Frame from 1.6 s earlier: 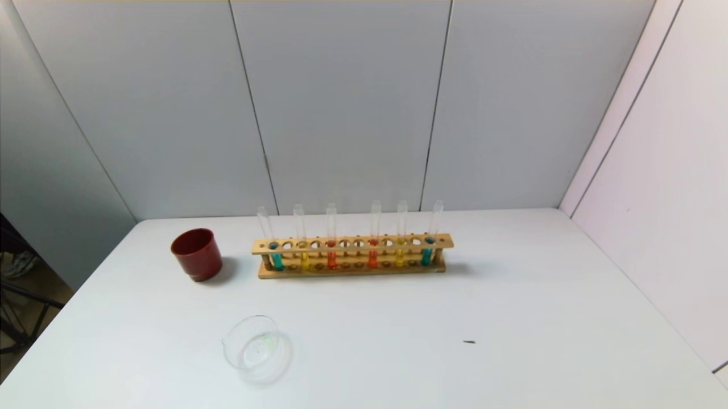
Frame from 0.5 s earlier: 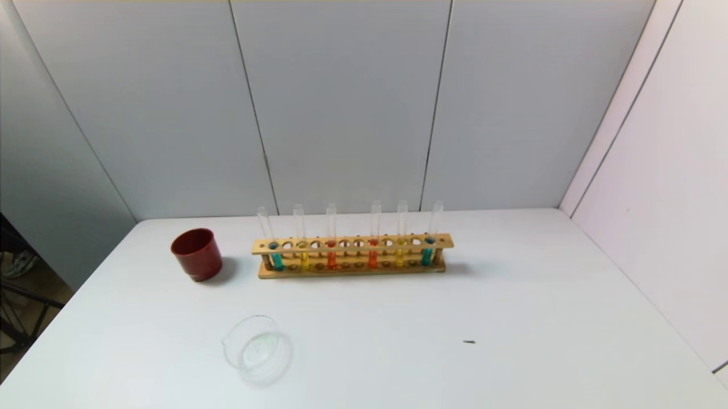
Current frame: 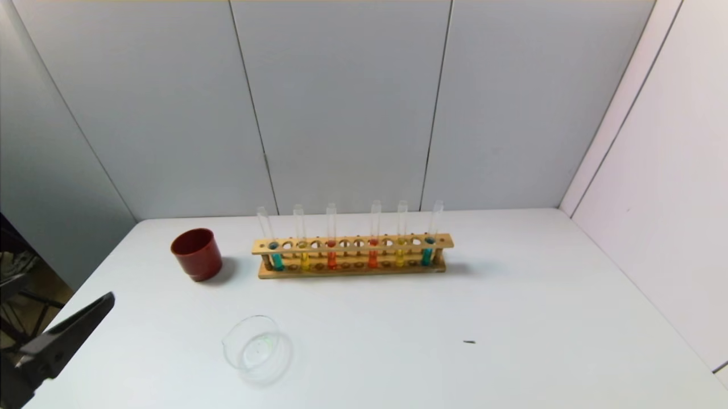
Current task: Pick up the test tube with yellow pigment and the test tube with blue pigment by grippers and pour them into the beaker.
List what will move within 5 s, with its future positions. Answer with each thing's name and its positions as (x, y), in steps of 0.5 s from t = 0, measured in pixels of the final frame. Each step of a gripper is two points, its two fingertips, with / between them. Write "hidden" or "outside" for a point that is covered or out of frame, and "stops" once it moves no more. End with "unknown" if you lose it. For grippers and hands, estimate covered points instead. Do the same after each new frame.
test tube with blue liquid: (271, 239) (271, 239) (271, 239) (271, 239) (271, 239) (271, 239) (270, 237) (267, 227) (264, 217) (256, 205) (240, 211)
robot's left gripper: (46, 278)/(120, 292) (166, 204)/(218, 213) (228, 206)/(271, 214) (248, 220)/(289, 229) (248, 220)/(290, 229) (252, 220)/(284, 226) (266, 223)/(272, 224) (266, 221)/(272, 222) (263, 200)/(269, 201) (256, 178)/(263, 179) (238, 192)/(246, 194)

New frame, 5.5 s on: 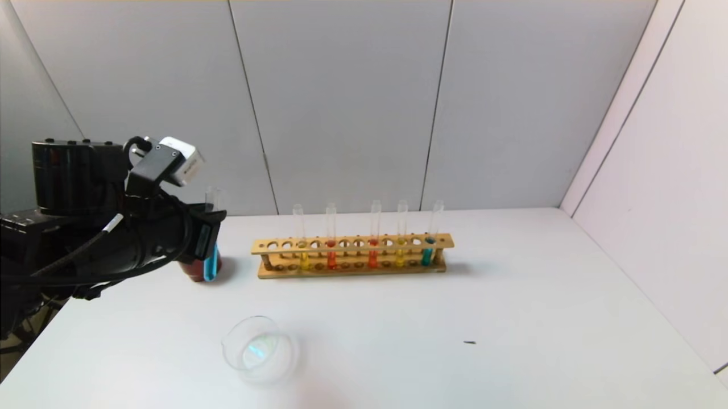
test tube with blue liquid: (212, 234) (187, 284) (172, 340) (171, 349) (174, 361) (173, 366) (169, 364) (171, 365) (167, 361) (164, 359) (164, 356)
robot's left gripper: (213, 214)/(221, 217) (196, 260)/(204, 265) (193, 311)/(200, 318) (201, 324)/(205, 332) (207, 339)/(210, 348) (208, 339)/(211, 348) (203, 338)/(205, 347) (207, 340)/(209, 349) (202, 338)/(205, 347) stops

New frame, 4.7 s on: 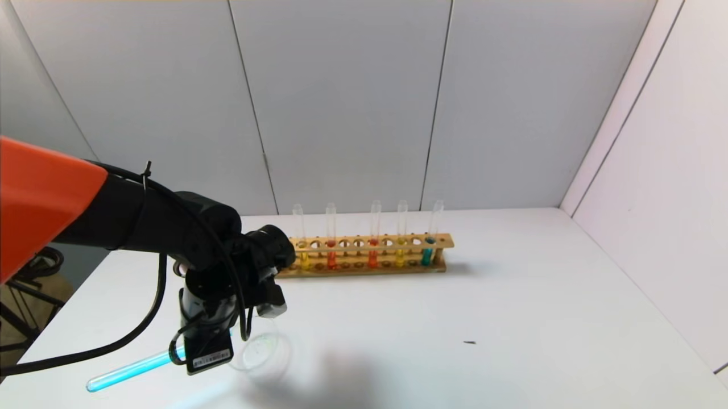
test tube with blue liquid: (165, 358) (164, 354) (168, 343) (177, 340) (183, 341) (183, 341) (181, 340) (171, 329) (136, 278) (153, 223) (169, 196)
robot's left gripper: (202, 340)/(203, 350) (200, 338)/(201, 347) (204, 330)/(205, 339) (218, 329)/(218, 339) (220, 331)/(220, 341) (218, 334)/(217, 343) (221, 331)/(221, 341) (210, 300)/(214, 308) (165, 240)/(172, 244) (154, 189)/(163, 191) (173, 168)/(181, 168)

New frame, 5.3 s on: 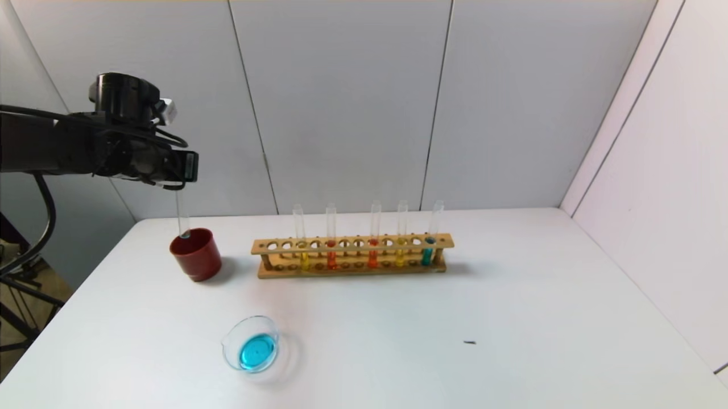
test tube with blue liquid: (181, 193) (189, 202) (194, 213) (197, 224) (200, 234) (203, 236) (204, 236) hidden (204, 236) stops
robot's left gripper: (181, 171)/(189, 171) (189, 179)/(197, 180) (193, 191)/(201, 191) (196, 206)/(204, 206) (190, 219)/(214, 219) (184, 204)/(232, 206) (211, 202)/(263, 208) (231, 212)/(287, 221) (259, 218)/(312, 225) (268, 219)/(317, 225) (273, 213)/(320, 217)

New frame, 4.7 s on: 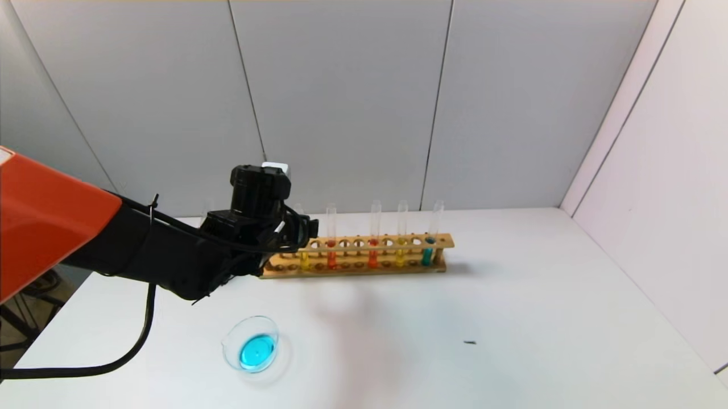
test tube with yellow liquid: (301, 237) (301, 237) (301, 237) (301, 237) (300, 233) (297, 214) (279, 205) (239, 222) (209, 254) (187, 298) (170, 338)
robot's left gripper: (268, 217)/(316, 223) (275, 212)/(322, 217) (280, 216)/(321, 221) (296, 217)/(305, 218) (298, 216)/(305, 217) (296, 194)/(303, 195) (290, 164)/(298, 164) (252, 178)/(261, 181) (209, 231)/(217, 237) (183, 288)/(189, 296) (202, 316)/(206, 326)

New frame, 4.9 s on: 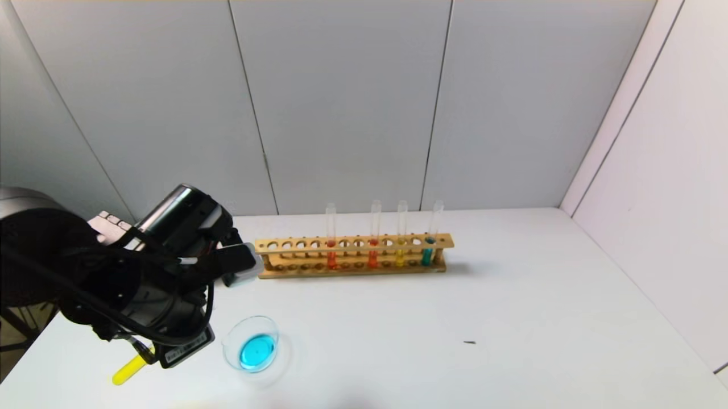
test tube with yellow liquid: (167, 337) (185, 342) (187, 349) (173, 353) (174, 350) (175, 347) (173, 344) (175, 337) (184, 327) (190, 323) (191, 322)
robot's left gripper: (198, 314)/(202, 323) (223, 322)/(227, 331) (220, 331)/(222, 340) (213, 337)/(214, 346) (209, 335)/(209, 345) (210, 337)/(210, 347) (207, 335)/(207, 345) (209, 332)/(208, 342) (216, 328)/(215, 337) stops

